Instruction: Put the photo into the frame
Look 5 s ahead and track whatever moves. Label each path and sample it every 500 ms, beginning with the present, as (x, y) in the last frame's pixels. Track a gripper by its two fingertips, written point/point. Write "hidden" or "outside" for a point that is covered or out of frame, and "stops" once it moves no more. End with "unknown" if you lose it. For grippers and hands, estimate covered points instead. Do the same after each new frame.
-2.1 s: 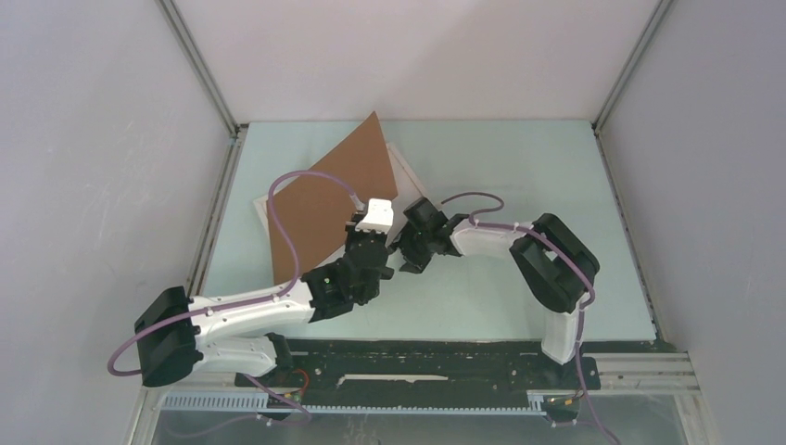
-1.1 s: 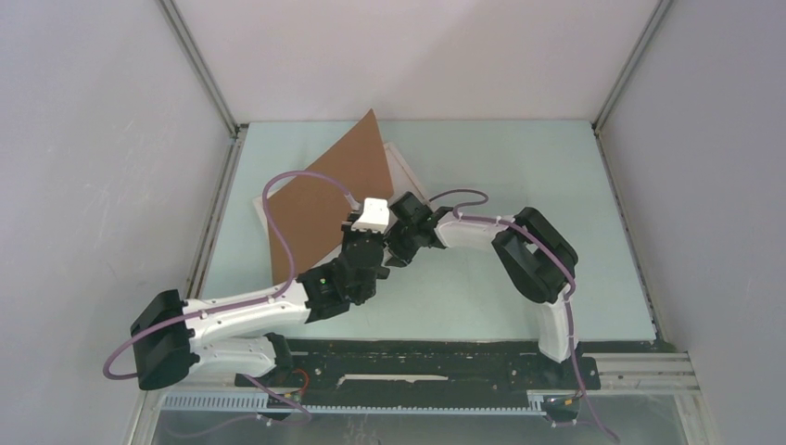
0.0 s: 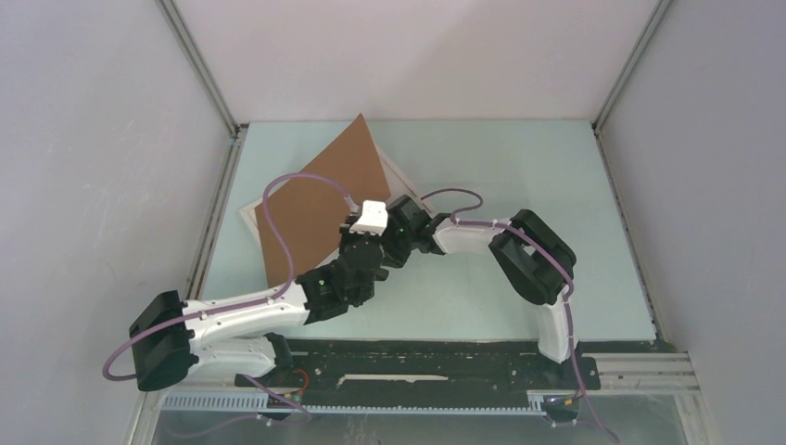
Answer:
brown backing board: (319, 200) (317, 199) (318, 200) (317, 199) (318, 200) (320, 202) (333, 211) (341, 210) (341, 209) (341, 211) (351, 207)
robot's left gripper: (354, 216)/(361, 217) (352, 215)/(359, 215) (352, 216)/(359, 216) (350, 215)/(357, 216) (351, 216)/(358, 217) (354, 218)/(361, 219) (371, 229)/(377, 230) (385, 225)/(391, 227) (384, 225)/(389, 227) (382, 228)/(391, 231) (321, 210)/(353, 203)
robot's right gripper: (368, 252)/(380, 262) (370, 253)/(379, 261) (372, 253)/(377, 258) (413, 227)/(433, 236) (417, 180)/(437, 179) (411, 200)/(424, 198) (429, 212)/(431, 211) (437, 217)/(447, 219) (425, 178)/(434, 193) (404, 202)/(404, 202) (416, 196)/(416, 196)

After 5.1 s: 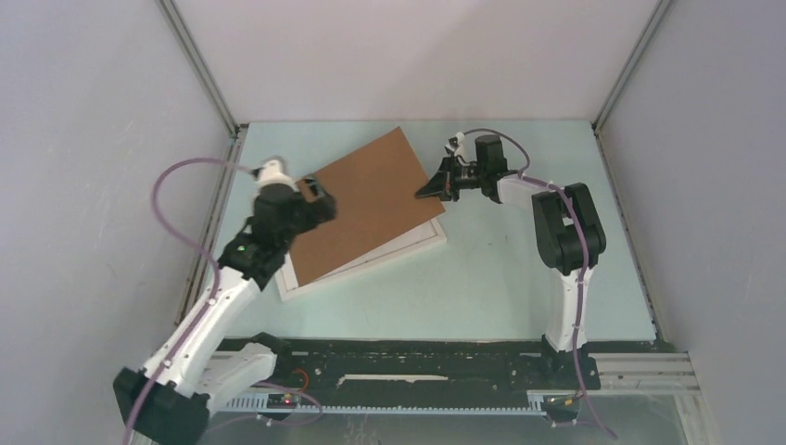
robot's left gripper: (303, 210)/(333, 198) (266, 266)/(277, 237) (268, 254)/(275, 228) (267, 250)/(274, 225) (267, 251)/(275, 226) (270, 253)/(279, 228) stops
robot's right gripper: (416, 195)/(416, 195) (411, 192)/(411, 192) (409, 197)/(409, 197) (400, 203)/(400, 203) (398, 215)/(410, 218) (405, 220)/(427, 216) (413, 221)/(435, 218) (413, 223)/(432, 222) (410, 216)/(428, 214) (407, 215)/(427, 211) (408, 212)/(430, 207)

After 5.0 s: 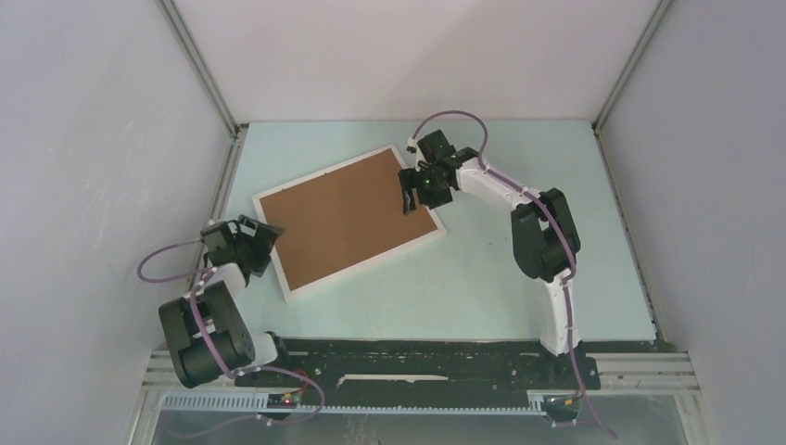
brown backing board: (345, 218) (351, 216) (360, 213) (360, 213) (360, 213) (356, 215) (352, 217) (351, 218) (356, 223) (369, 222) (391, 215)
white picture frame: (346, 219) (351, 218) (360, 215) (360, 215) (360, 215) (356, 217) (352, 218) (351, 220) (356, 224) (369, 223) (391, 216)
robot's left gripper: (272, 256)/(282, 230) (278, 250)/(289, 225) (286, 254)/(297, 229) (286, 257)/(298, 232) (286, 259)/(299, 234) (282, 253)/(295, 228) (276, 251)/(290, 226) (276, 251)/(290, 226) (282, 250)/(296, 226) (293, 255)/(306, 231) (337, 276)/(356, 257)
robot's right gripper: (408, 212)/(430, 207) (391, 227)/(409, 224) (418, 194)/(439, 193) (403, 171)/(422, 170) (405, 174)/(421, 175) (401, 173)/(412, 175) (400, 172)/(411, 176) (395, 182)/(413, 181) (397, 202)/(417, 193) (396, 198)/(418, 192) (439, 198)/(459, 203)

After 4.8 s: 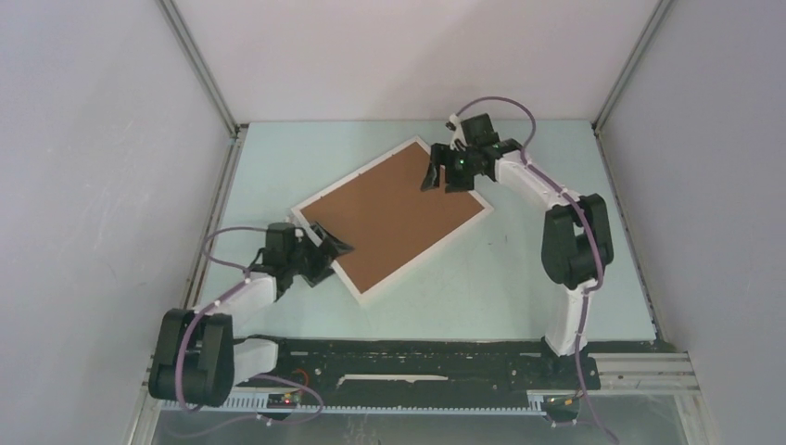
robot's left gripper: (335, 269)/(351, 248) (299, 222)/(323, 204) (308, 185)/(331, 171) (339, 223)/(359, 210) (340, 264)/(360, 250) (333, 277)/(344, 267) (337, 272)/(346, 263) (325, 267)/(335, 257) (333, 270)/(342, 261) (333, 272)/(345, 262) (330, 274)/(339, 266)
robot's right gripper: (423, 188)/(444, 190) (460, 215)/(478, 225) (451, 222)/(465, 234) (454, 219)/(467, 232) (455, 216)/(470, 227) (456, 218)/(469, 227) (453, 220)/(466, 229) stops

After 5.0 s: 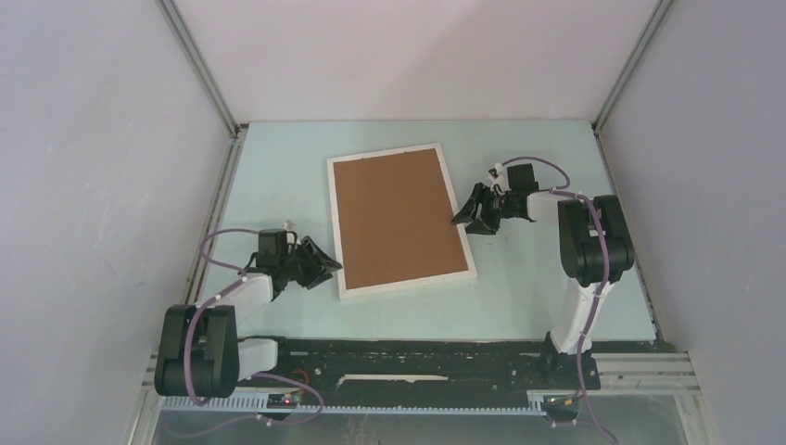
robot's left gripper: (330, 274)/(340, 266) (332, 270)/(341, 262) (332, 270)/(341, 262) (325, 273)/(338, 264) (325, 273)/(335, 265) (327, 269)/(336, 263) (329, 268)/(339, 263) (333, 266)/(340, 264) (316, 246)/(336, 236) (306, 222)/(316, 213) (316, 223)/(323, 216)

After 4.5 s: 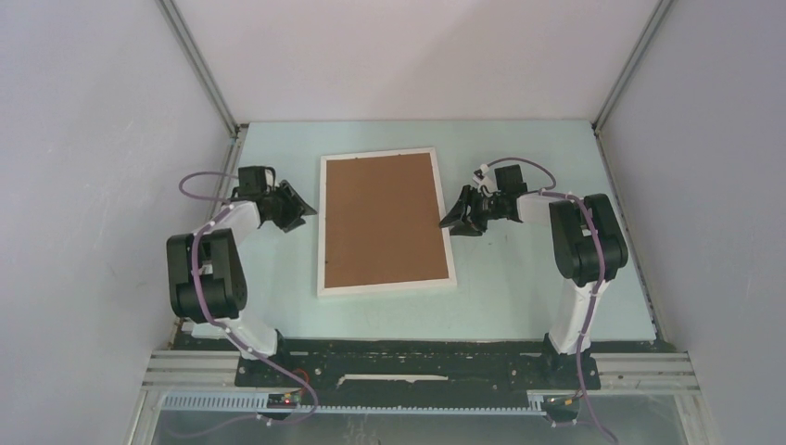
robot's left gripper: (306, 221)/(315, 212) (317, 223)/(323, 216) (316, 221)/(322, 215) (319, 221)/(324, 216) (315, 225)/(323, 216) (314, 225)/(321, 219) (316, 224)/(323, 218) (315, 223)/(324, 218) (317, 219)/(327, 216) (325, 219)/(335, 217) (322, 221)/(344, 215)

